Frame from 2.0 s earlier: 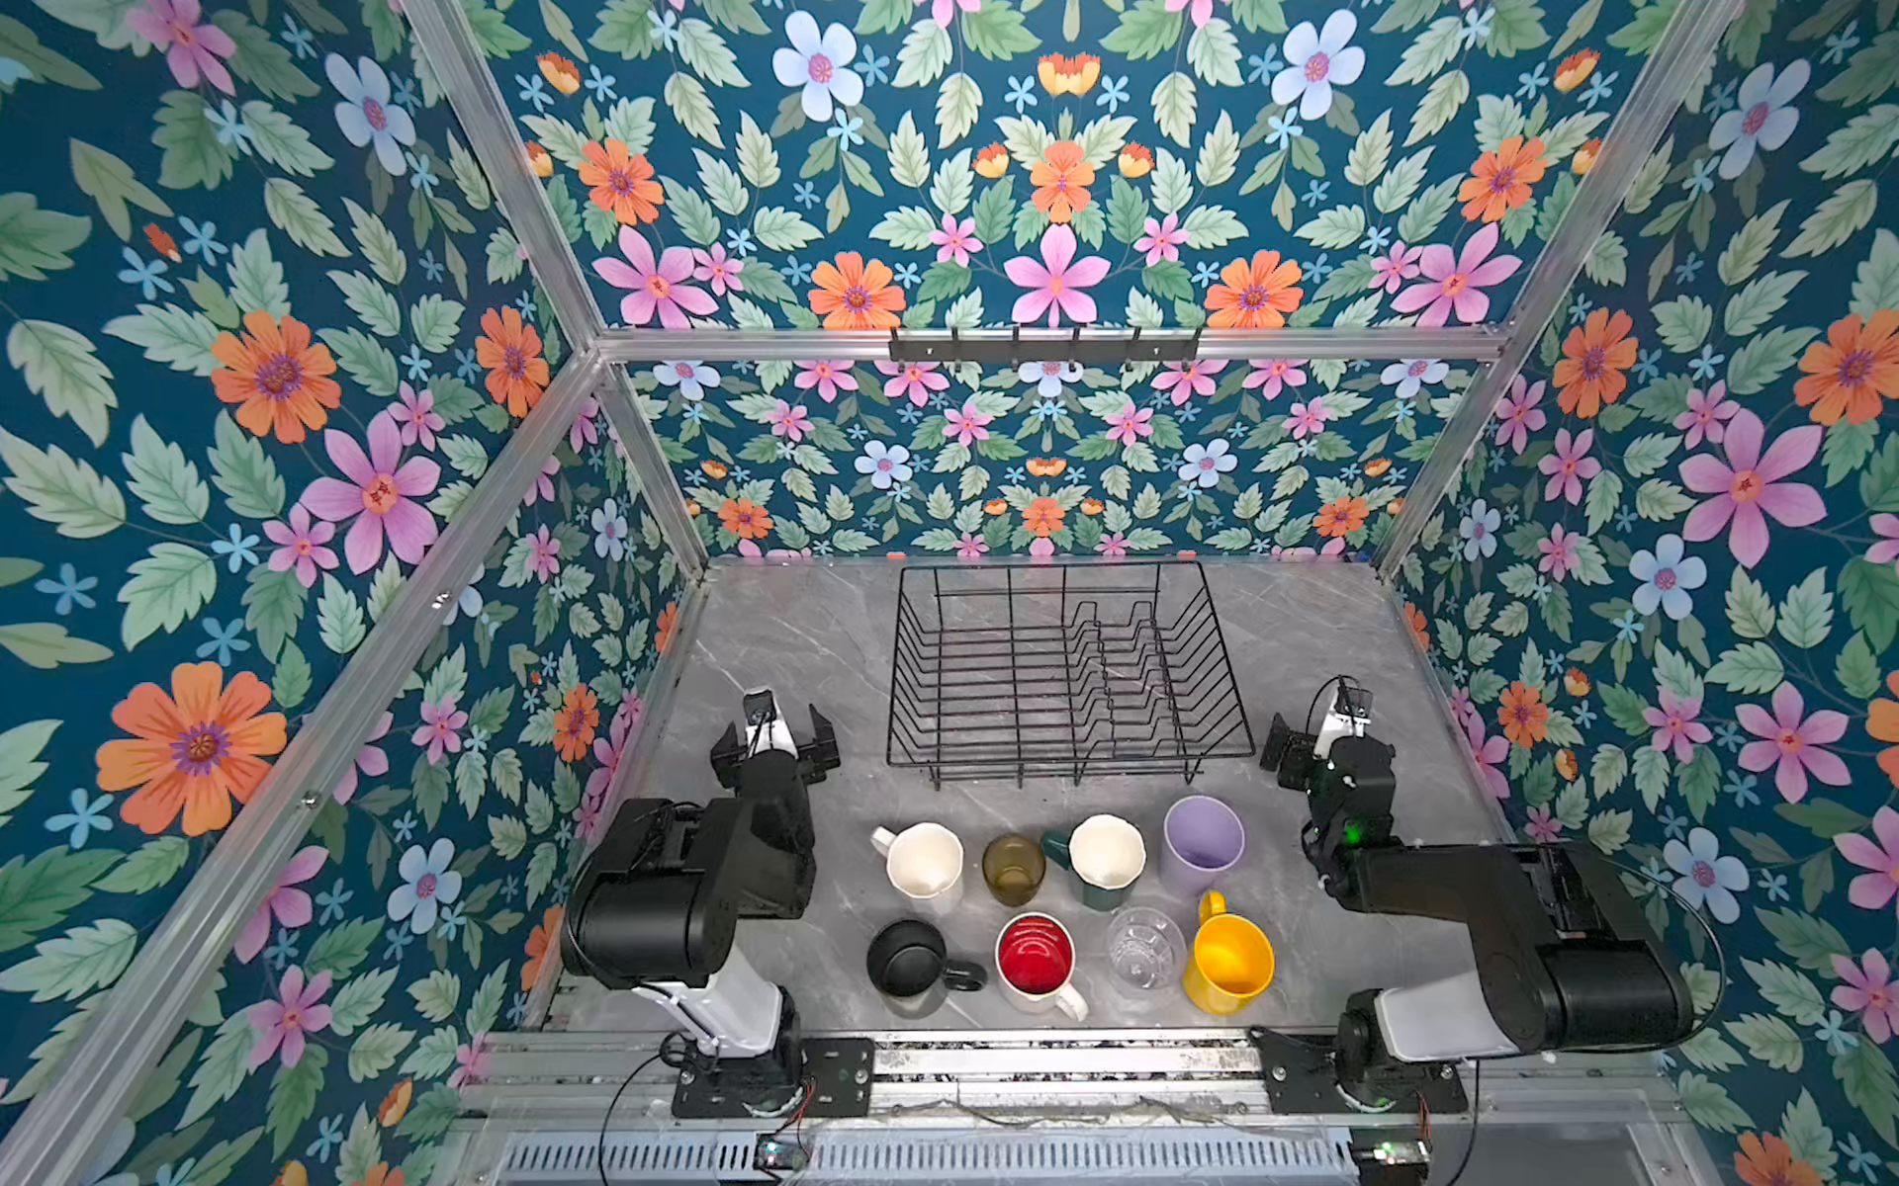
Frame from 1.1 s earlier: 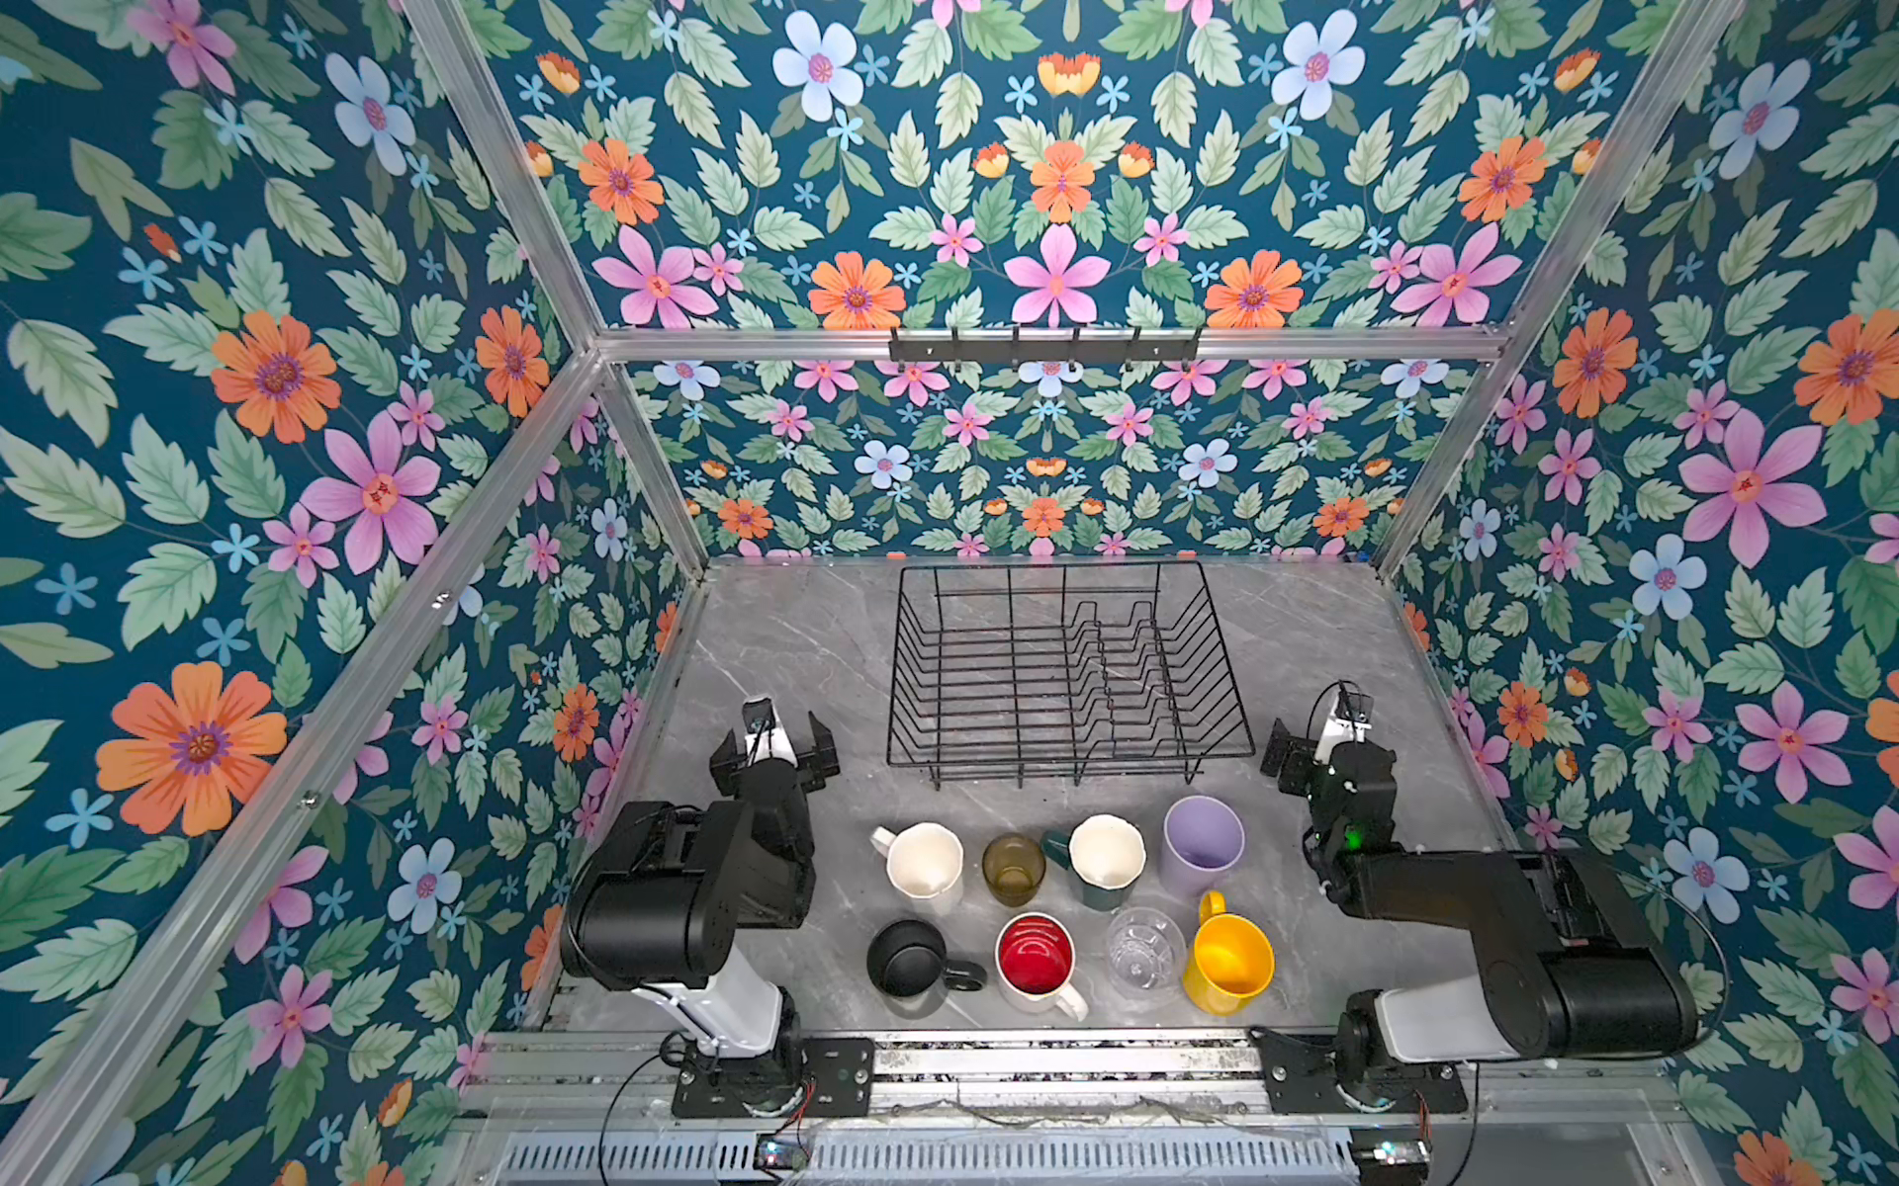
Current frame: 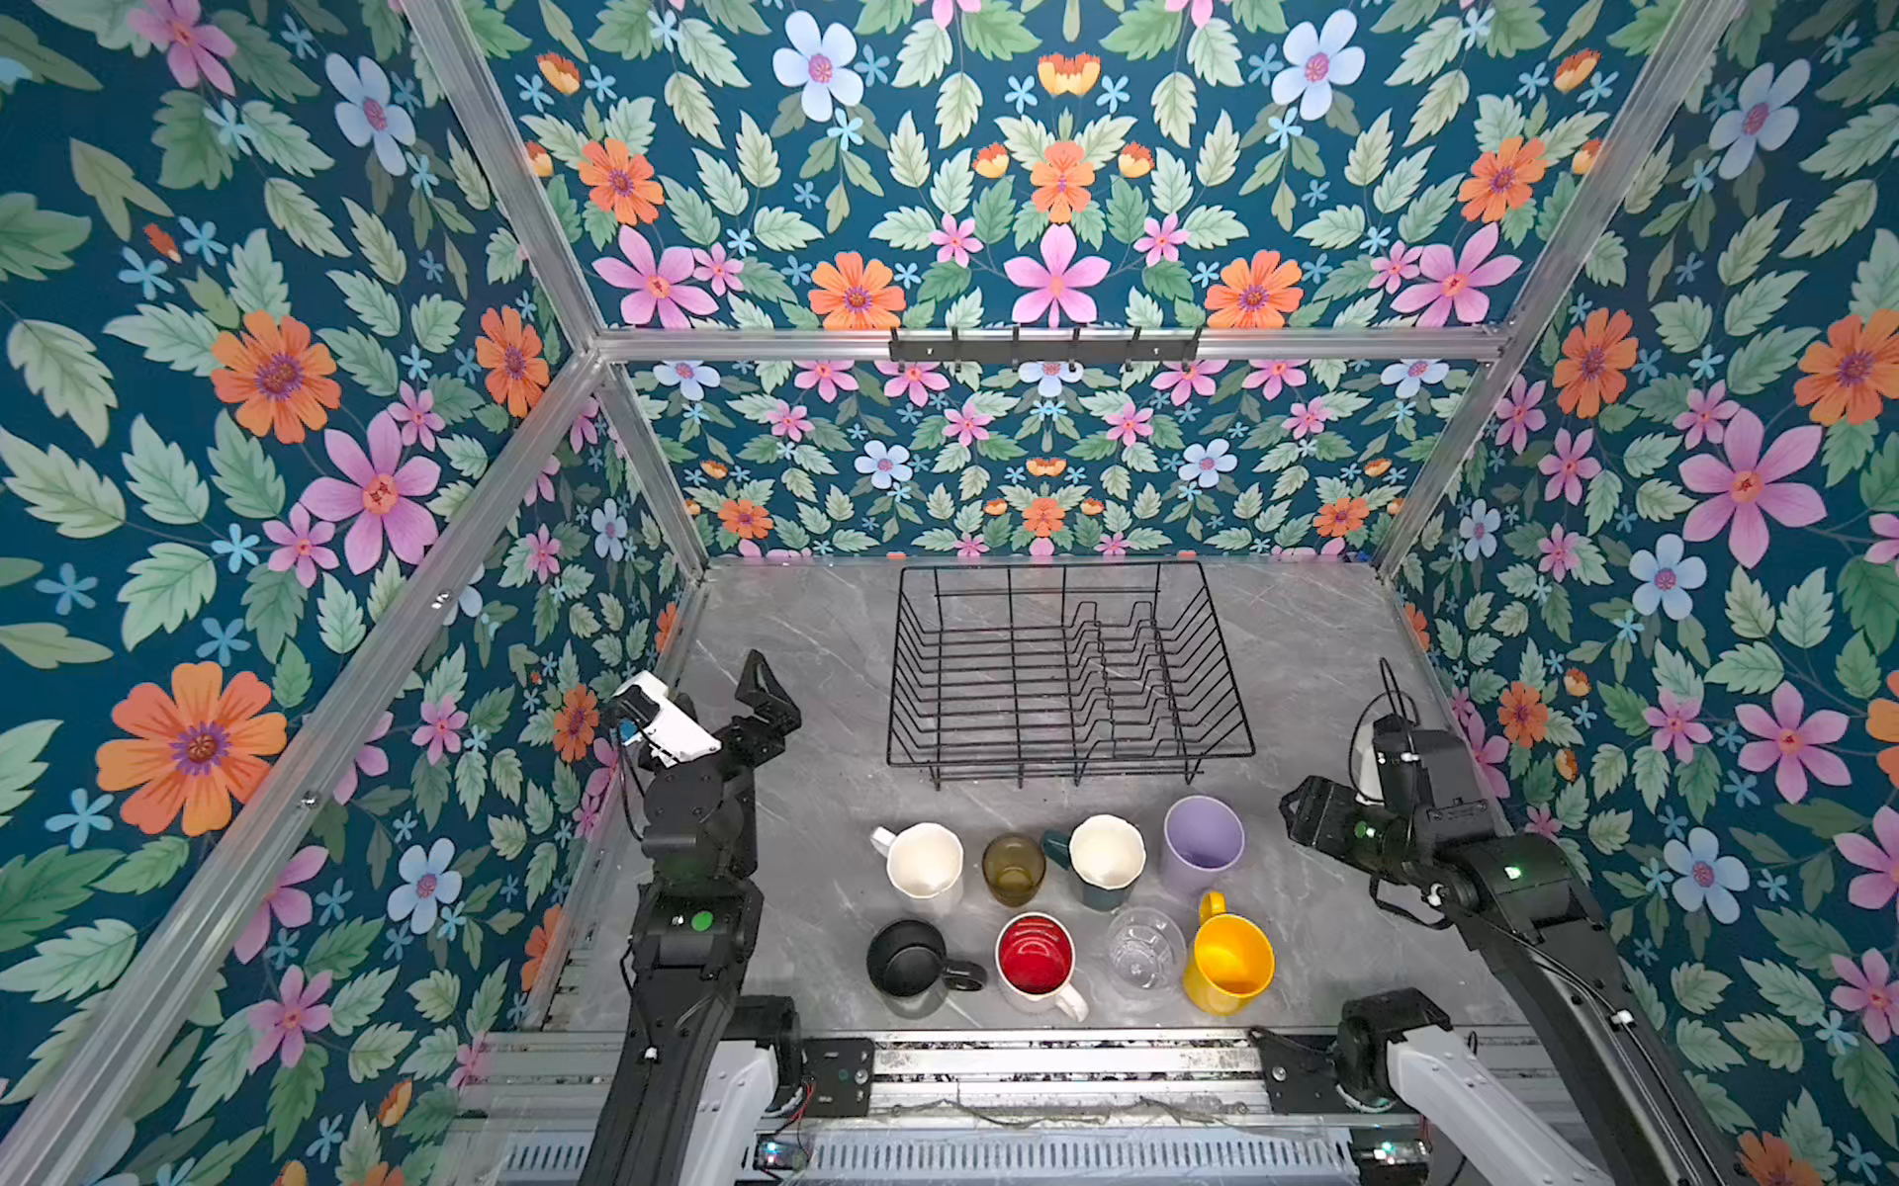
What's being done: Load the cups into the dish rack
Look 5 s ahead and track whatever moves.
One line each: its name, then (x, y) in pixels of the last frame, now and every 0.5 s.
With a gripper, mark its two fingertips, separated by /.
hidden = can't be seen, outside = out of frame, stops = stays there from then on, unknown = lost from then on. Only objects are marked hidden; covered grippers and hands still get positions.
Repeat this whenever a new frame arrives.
lavender plastic cup: (1199, 845) (1199, 845) (1199, 843) (1210, 826) (1215, 786) (1164, 733) (1116, 685) (1103, 685) (1078, 696) (1055, 704) (1039, 707)
robot's left gripper: (687, 695)/(757, 655) (689, 708)/(757, 665) (689, 709)/(755, 666) (690, 710)/(756, 668) (701, 703)/(767, 665) (830, 653)/(881, 675) (945, 664)/(969, 720) (996, 665)/(1022, 723) (1003, 673)/(1023, 739) stops
robot's right gripper: (1280, 804)/(1337, 828) (1241, 830)/(1287, 845) (1218, 827)/(1254, 832) (1242, 827)/(1245, 827) (1295, 788)/(1298, 789) (1216, 731)/(1218, 732) (1162, 668)/(1163, 670) (1153, 675)/(1153, 676) (1119, 689)/(1119, 690) (1091, 695)/(1091, 696) (1076, 695)/(1075, 696)

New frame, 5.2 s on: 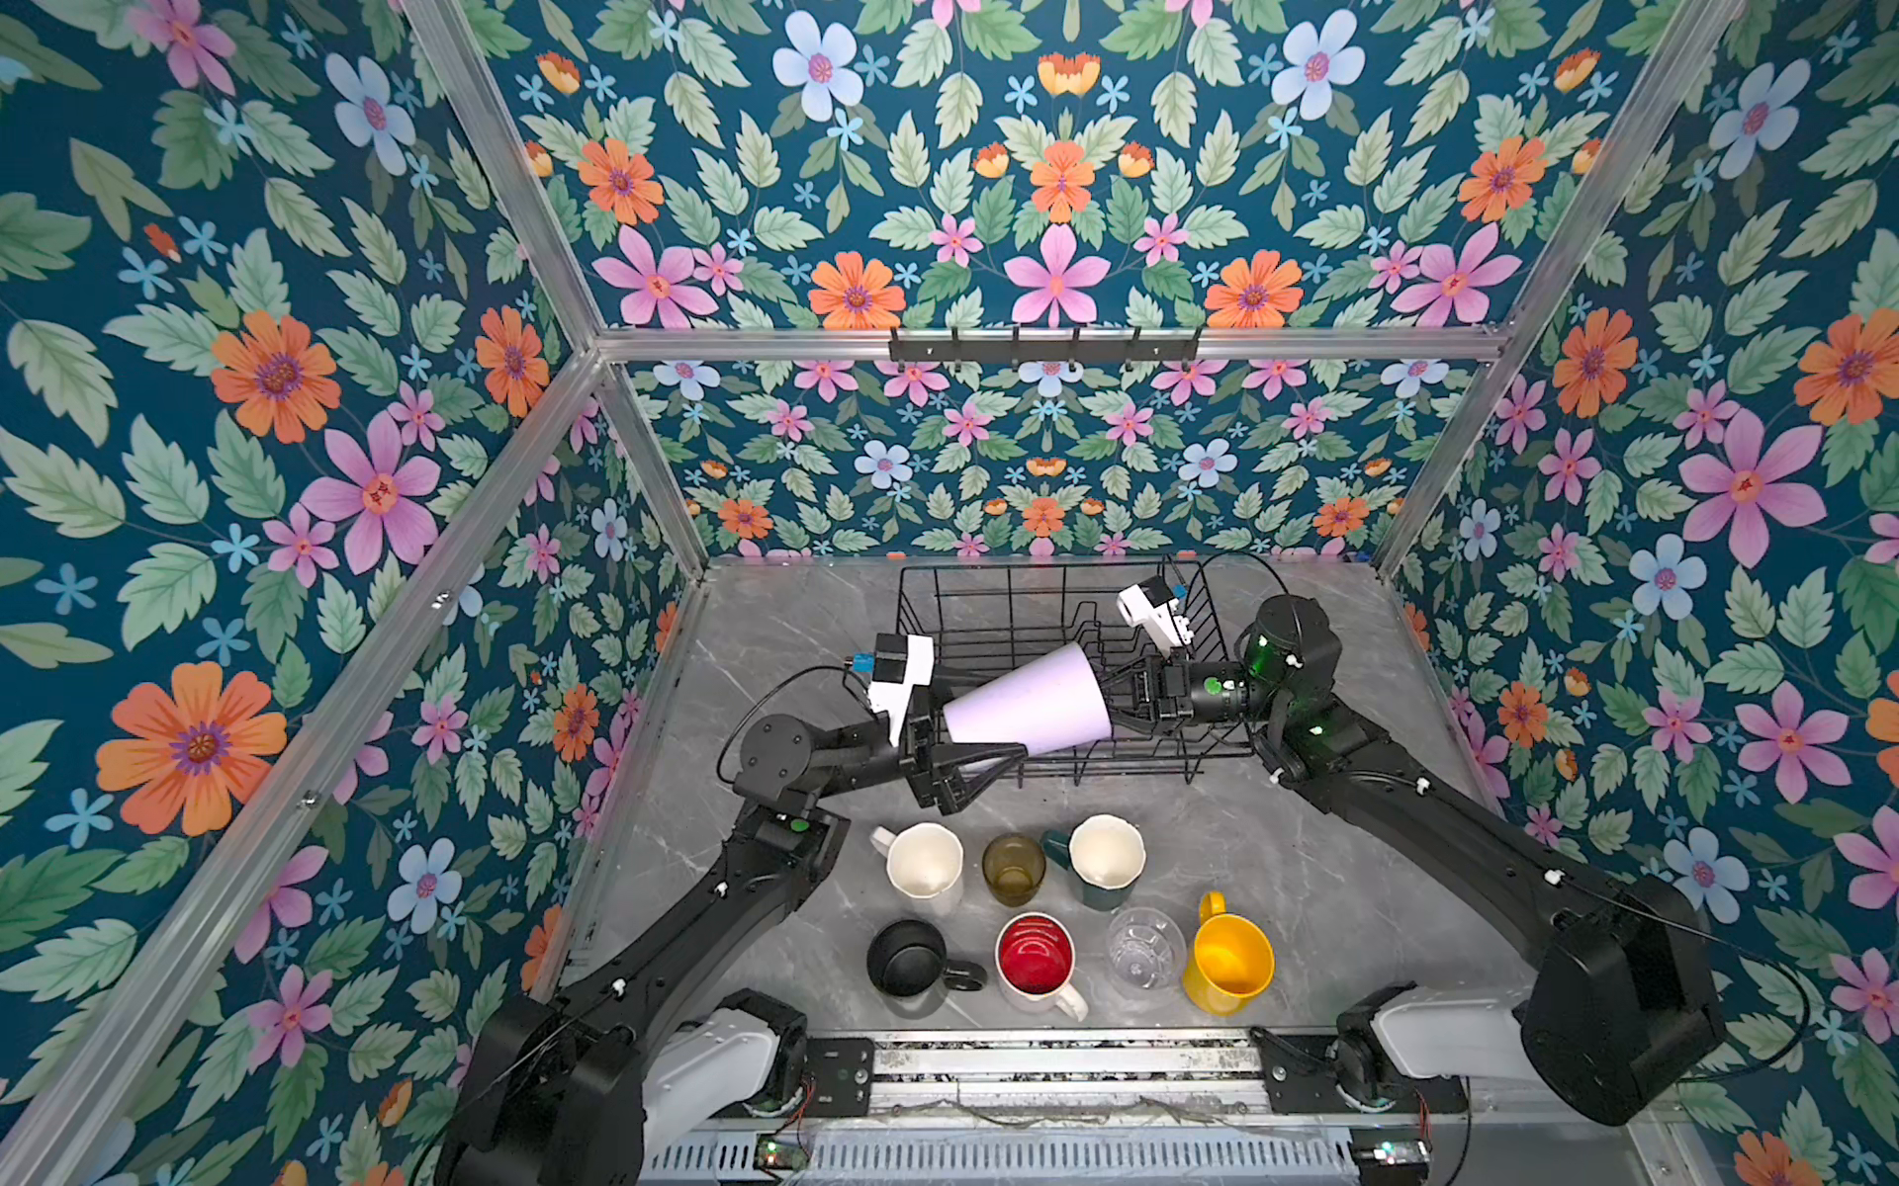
lavender plastic cup: (1032, 709) (1024, 700) (1021, 687) (1010, 612) (990, 582) (976, 587) (963, 593) (952, 600) stops
robot's left gripper: (1013, 684)/(1024, 746) (1009, 692)/(1018, 735) (1004, 689)/(1015, 741) (981, 609)/(1018, 637) (959, 578)/(1006, 591) (943, 585)/(988, 599) (933, 596)/(976, 610) (931, 610)/(973, 622) stops
robot's right gripper: (1072, 696)/(1072, 696) (1068, 692)/(1068, 693) (1118, 661)/(1121, 677) (1192, 677)/(1232, 695) (1203, 701)/(1252, 719) (1200, 711)/(1251, 728) (1195, 716)/(1244, 733) stops

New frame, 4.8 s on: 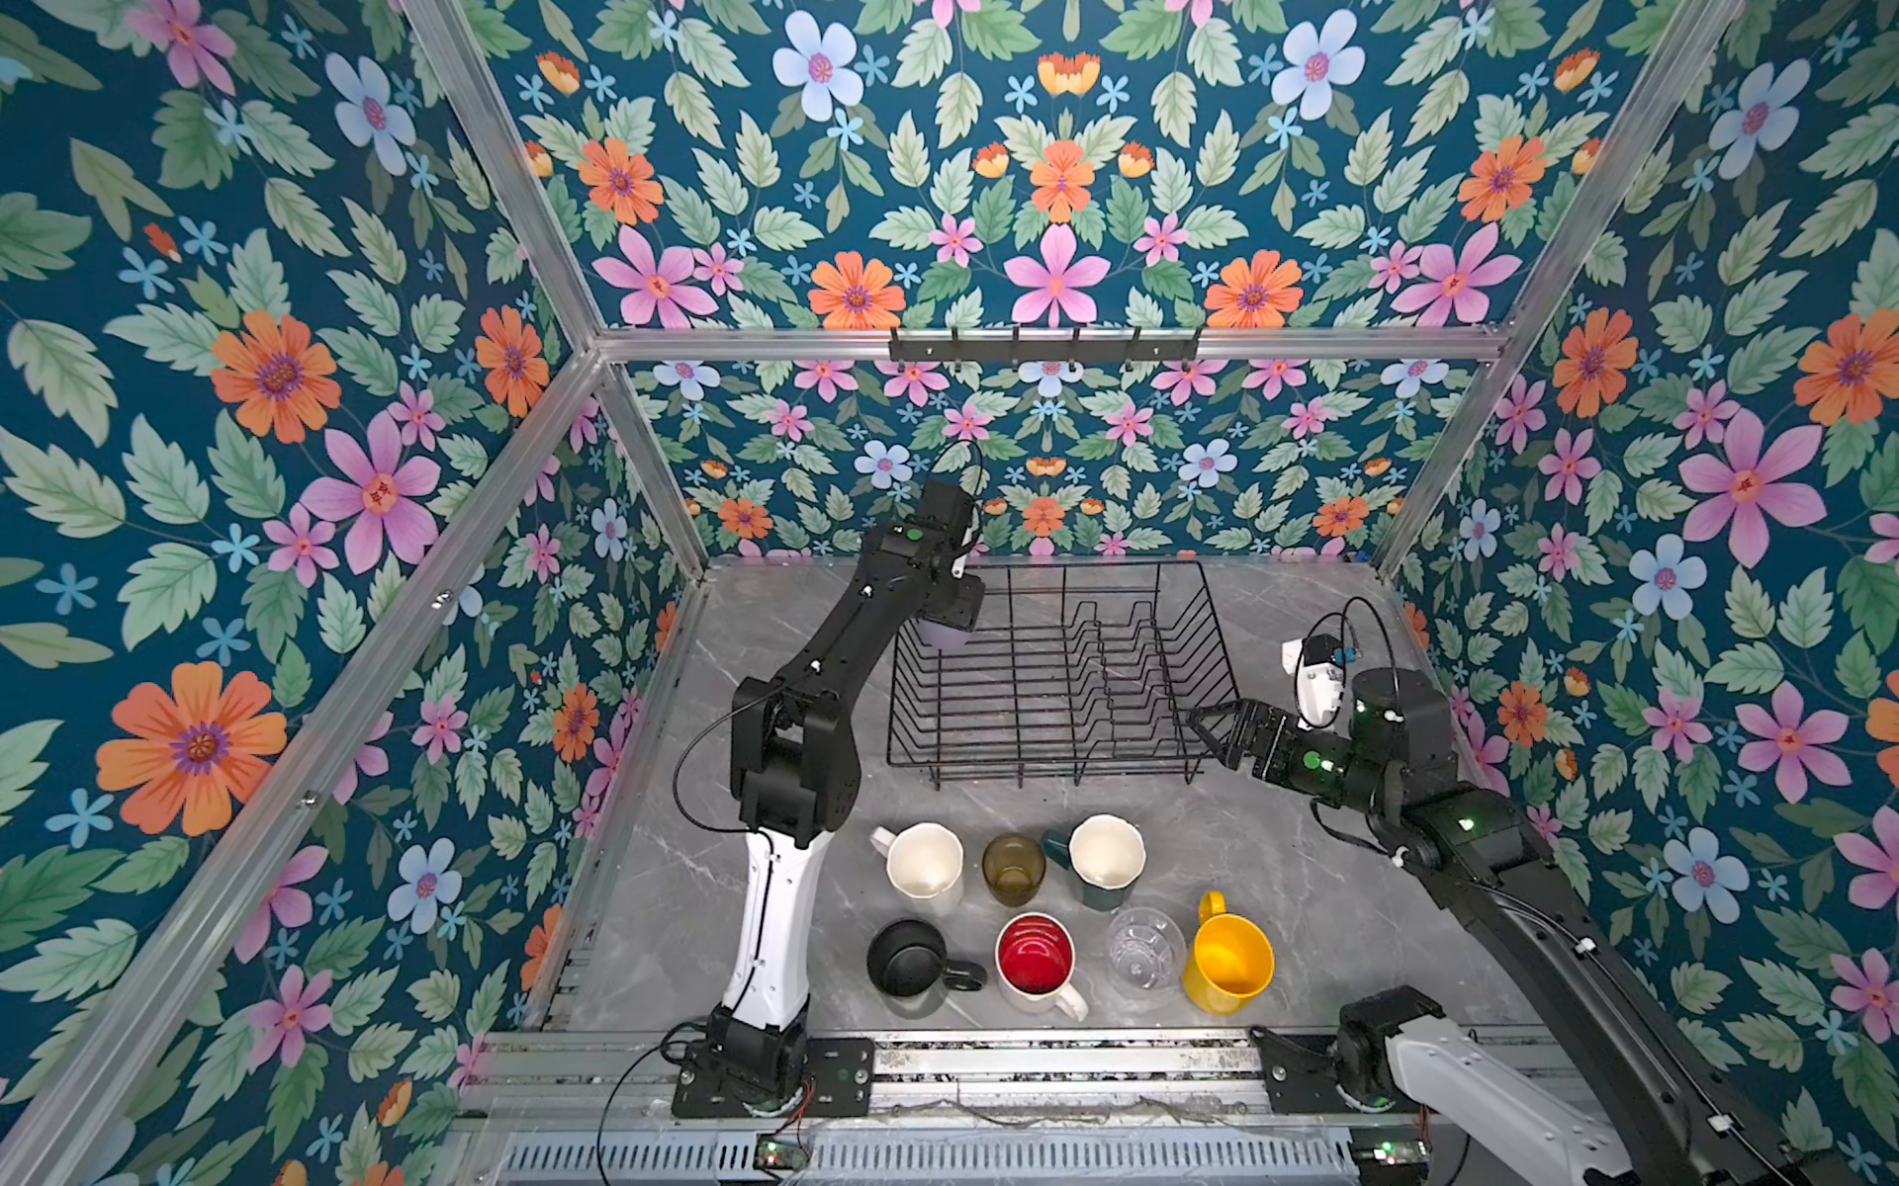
dark green mug: (1101, 860) (1101, 860) (1101, 860) (1101, 860) (1101, 860) (1101, 860) (1101, 860) (1101, 860) (1103, 859) (1116, 845) (1136, 796)
robot's left gripper: (927, 604)/(970, 615) (934, 623)/(976, 636) (924, 625)/(978, 642) (920, 616)/(983, 634) (905, 584)/(976, 597) (860, 583)/(939, 583) (838, 598)/(918, 590) (832, 604)/(912, 595) (829, 611)/(909, 601) (826, 611)/(907, 601) (850, 611)/(926, 610)
robot's right gripper: (1189, 716)/(1237, 734) (1188, 715)/(1234, 733) (1188, 715)/(1234, 733) (1187, 716)/(1234, 733) (1195, 729)/(1244, 743) (1162, 798)/(1212, 800) (1138, 833)/(1181, 834) (1117, 851)/(1148, 851) (1128, 852)/(1136, 852) (1145, 844)/(1150, 843) (1170, 798)/(1174, 798)

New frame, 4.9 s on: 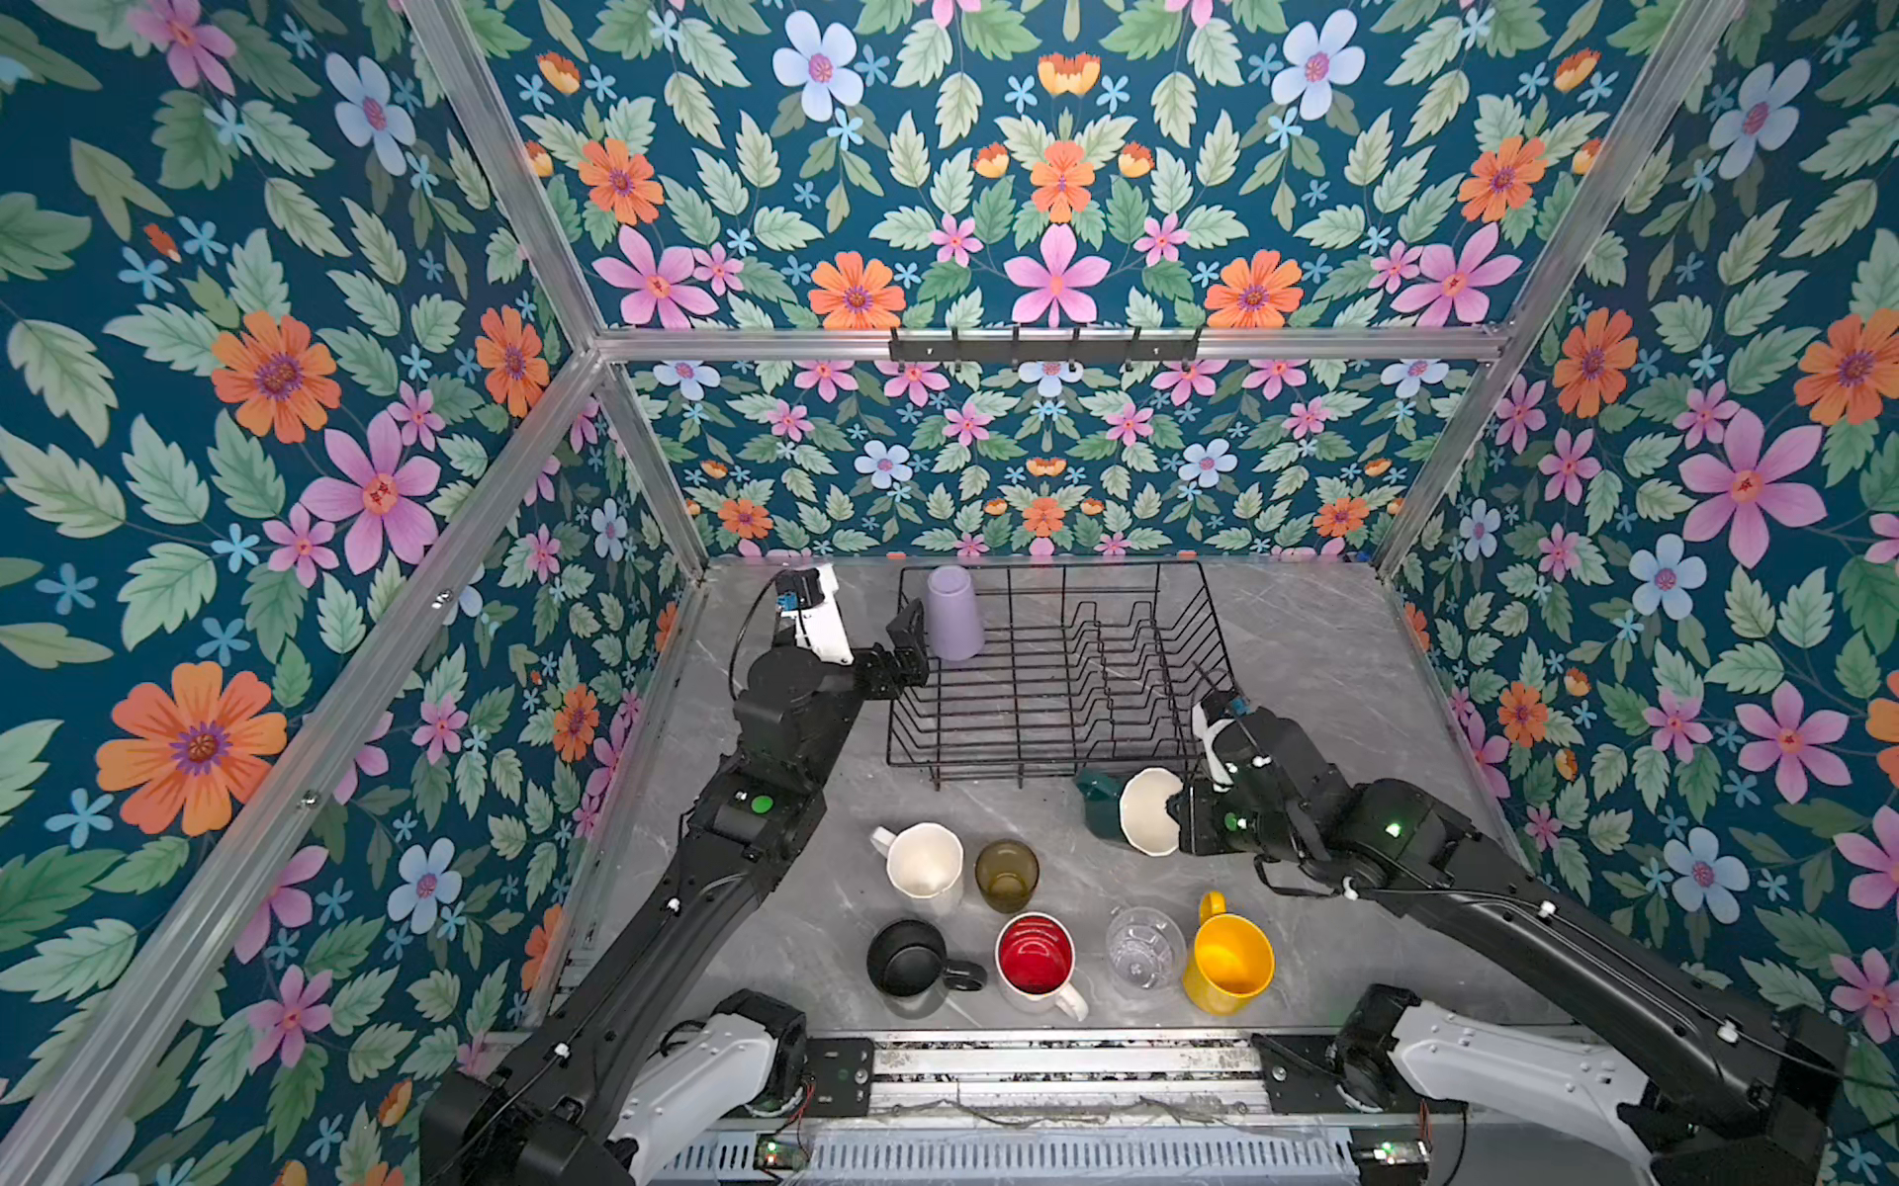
dark green mug: (1139, 809) (1121, 741) (1104, 688) (1091, 685) (1067, 694) (1046, 703) (1034, 707) (1027, 709) (1022, 707) (1023, 707) (1024, 678)
robot's left gripper: (841, 609)/(919, 604) (928, 623)/(989, 661) (982, 653)/(1020, 712) (991, 661)/(1024, 725) (999, 668)/(1025, 740) (1009, 671)/(1029, 746) (1022, 673)/(1039, 751) (1030, 678)/(1043, 755) (1034, 683)/(1043, 743) (1033, 684)/(1043, 749) (1023, 667)/(1041, 732)
robot's right gripper: (1167, 808)/(1172, 807) (1150, 745)/(1152, 747) (1136, 696)/(1137, 697) (1129, 689)/(1128, 690) (1094, 700)/(1093, 702) (1071, 706)/(1071, 707) (1057, 711)/(1057, 712) (1048, 713)/(1048, 714) (1045, 710)/(1045, 711) (1043, 707)/(1042, 710) (1064, 687)/(1062, 697)

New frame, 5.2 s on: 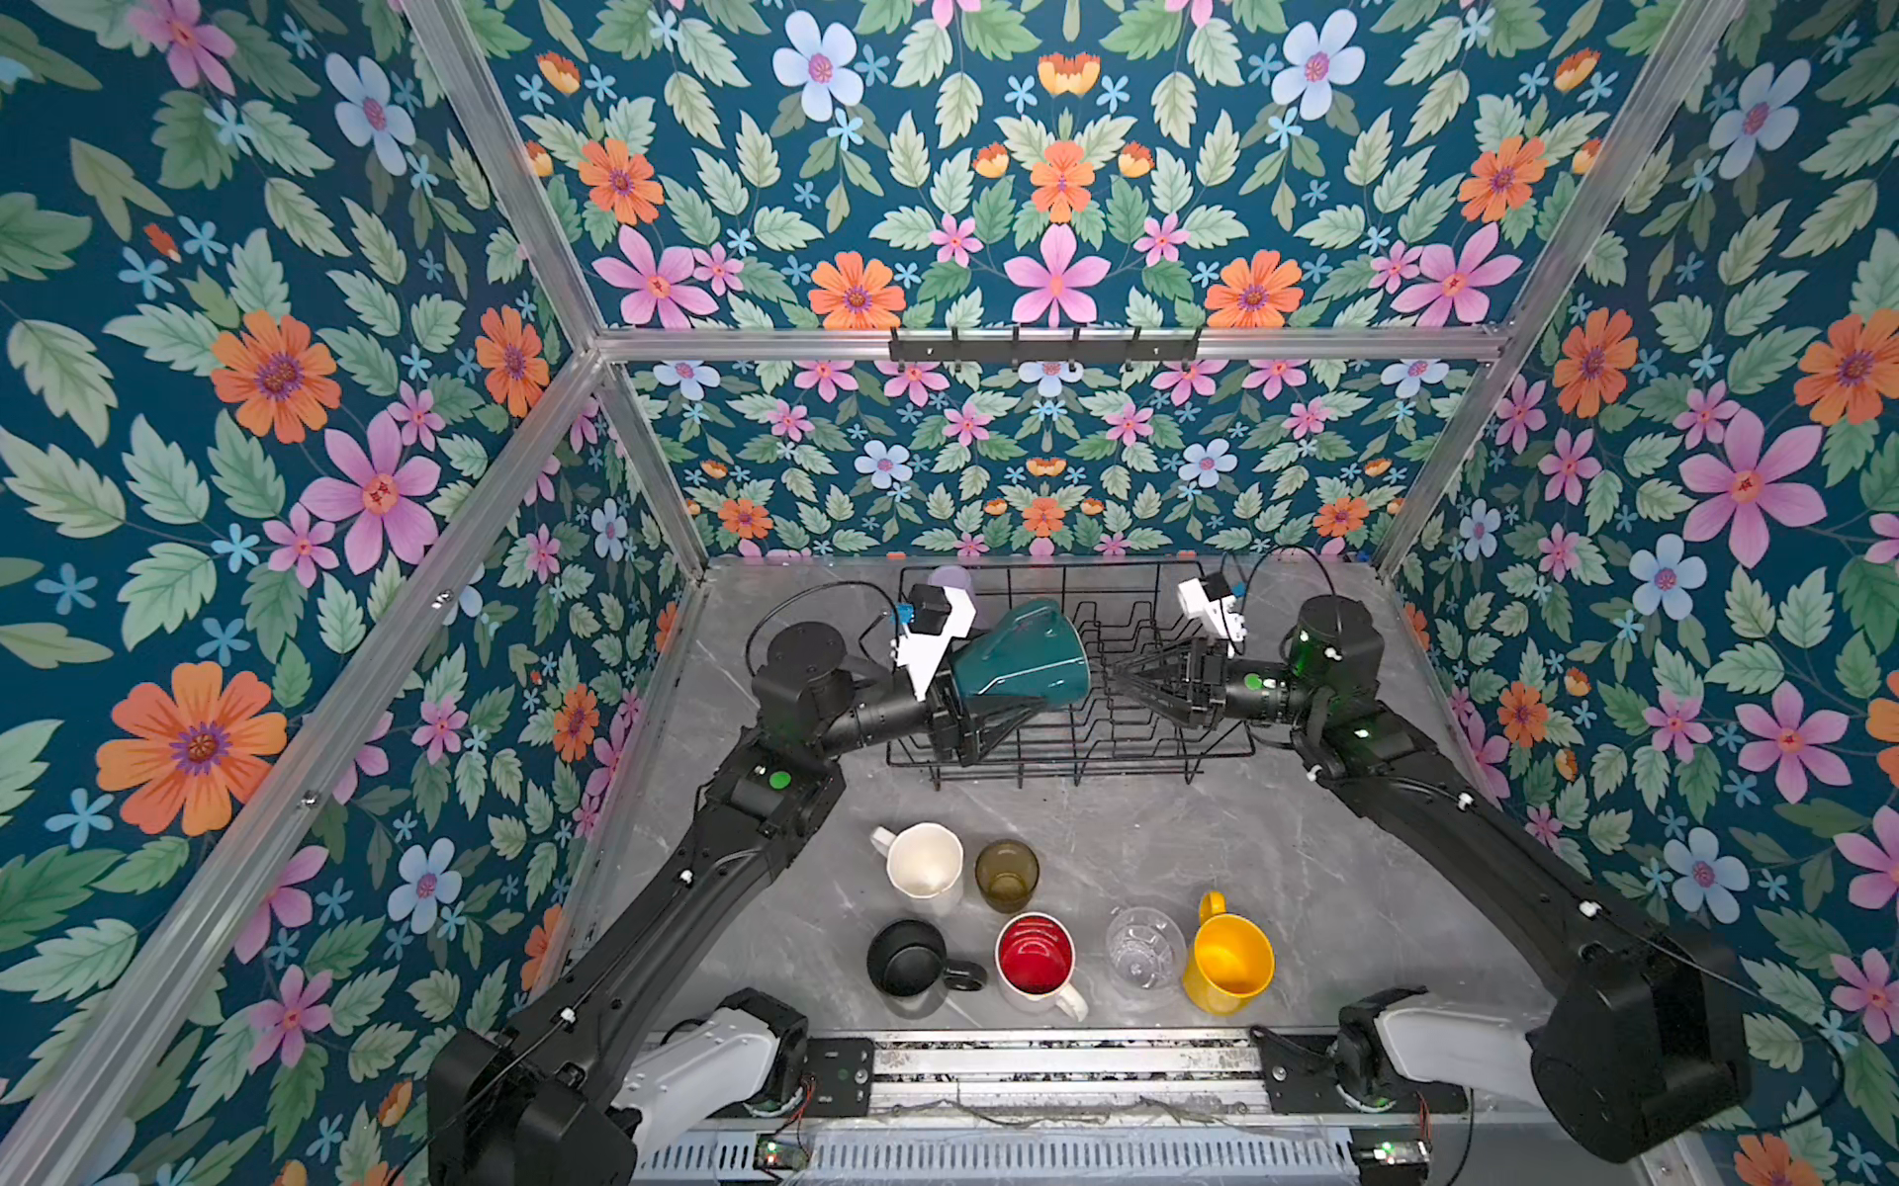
dark green mug: (1024, 658) (1008, 622) (985, 637) (971, 660) (963, 668) (954, 671) stops
robot's left gripper: (1014, 641)/(1043, 697) (991, 606)/(1039, 633) (959, 631)/(1012, 655) (943, 655)/(994, 683) (937, 667)/(987, 695) (921, 671)/(974, 693) stops
robot's right gripper: (1115, 668)/(1116, 682) (1170, 680)/(1202, 702) (1178, 688)/(1220, 706) (1177, 692)/(1220, 709) (1178, 698)/(1222, 715) stops

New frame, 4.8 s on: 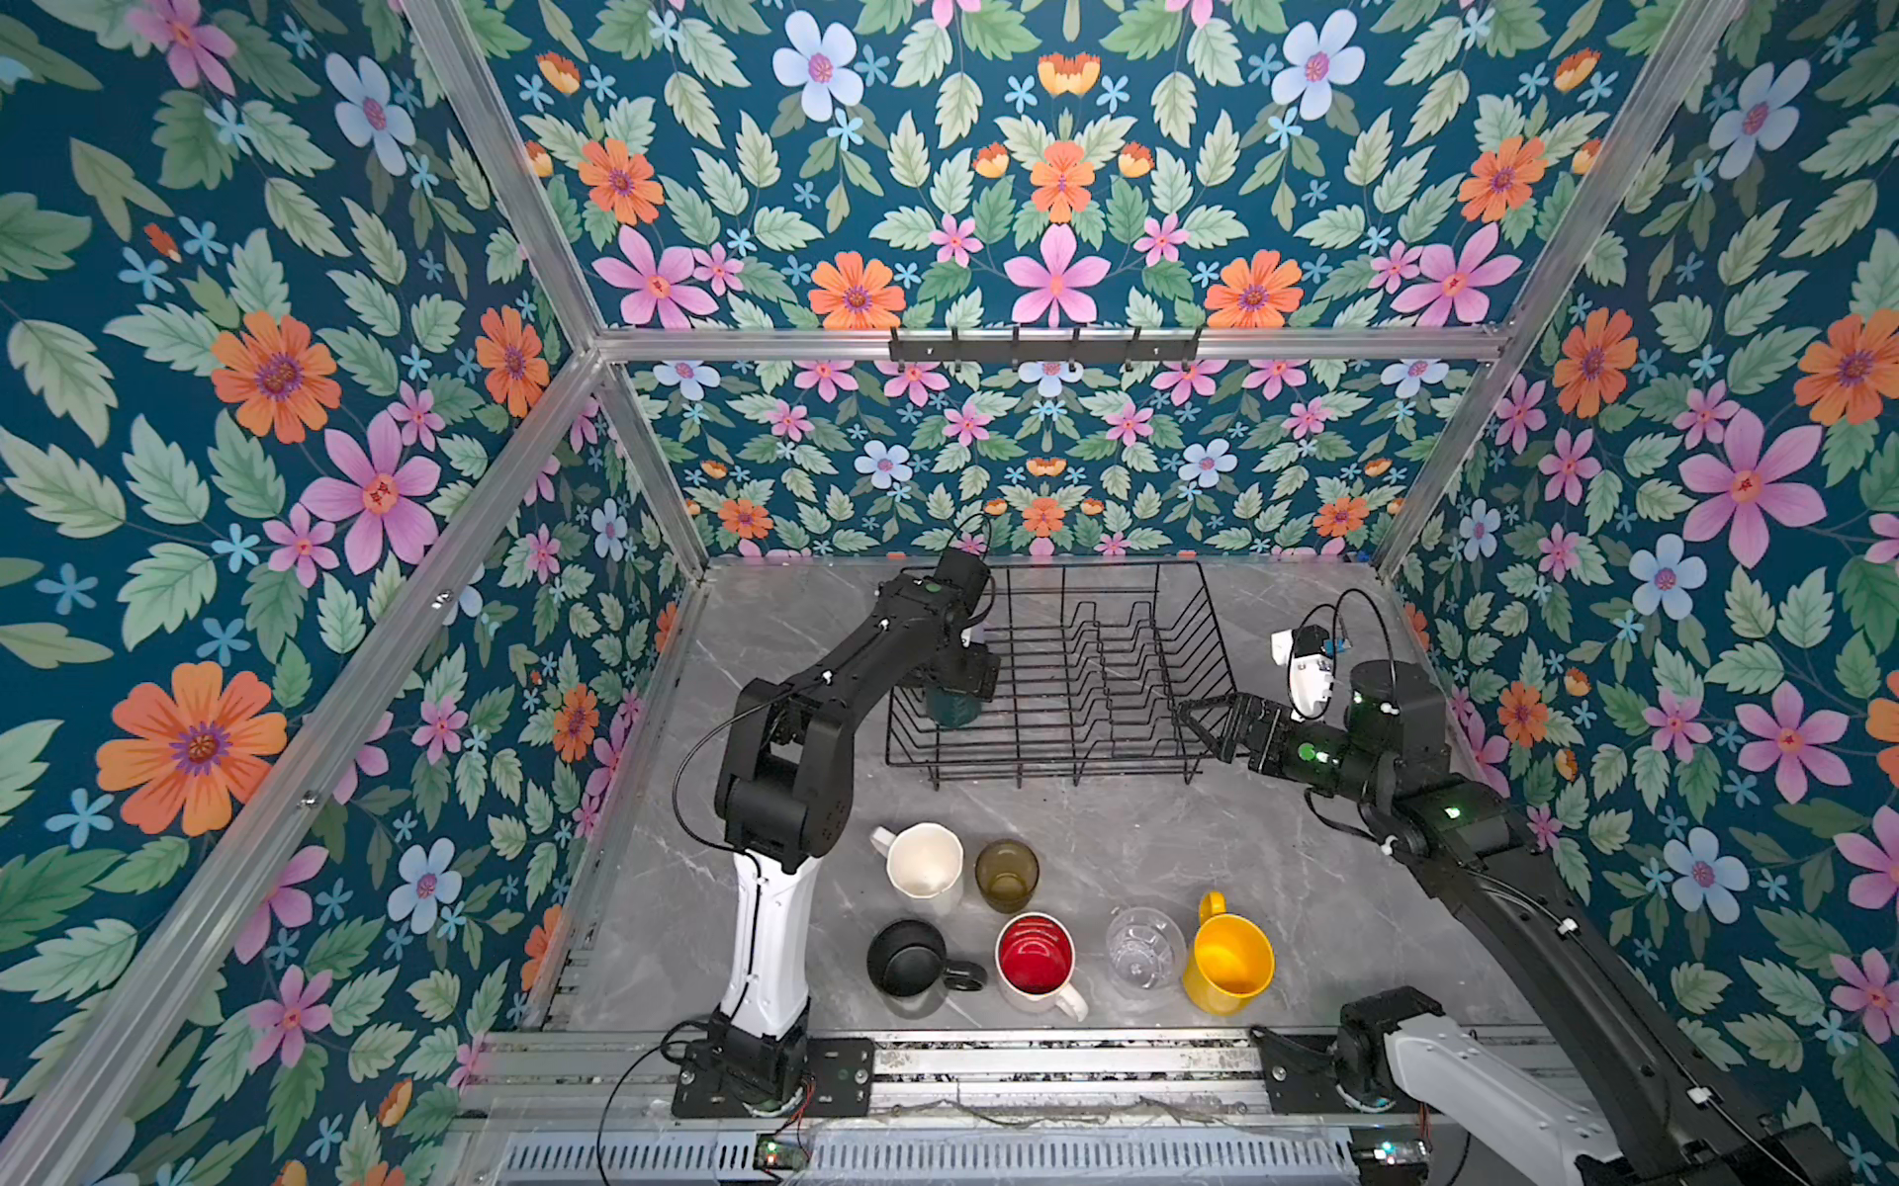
white mug: (923, 866) (923, 866) (923, 866) (923, 866) (923, 866) (923, 866) (923, 866) (923, 866) (930, 871) (932, 850) (925, 790)
robot's left gripper: (922, 683)/(983, 693) (920, 677)/(986, 687) (910, 648)/(980, 658) (865, 641)/(943, 647) (837, 742)/(899, 744) (860, 841)/(899, 842) (871, 880)/(903, 880) (894, 887)/(919, 886) (902, 878)/(907, 877) (904, 861)/(909, 861) (890, 786)/(896, 786)

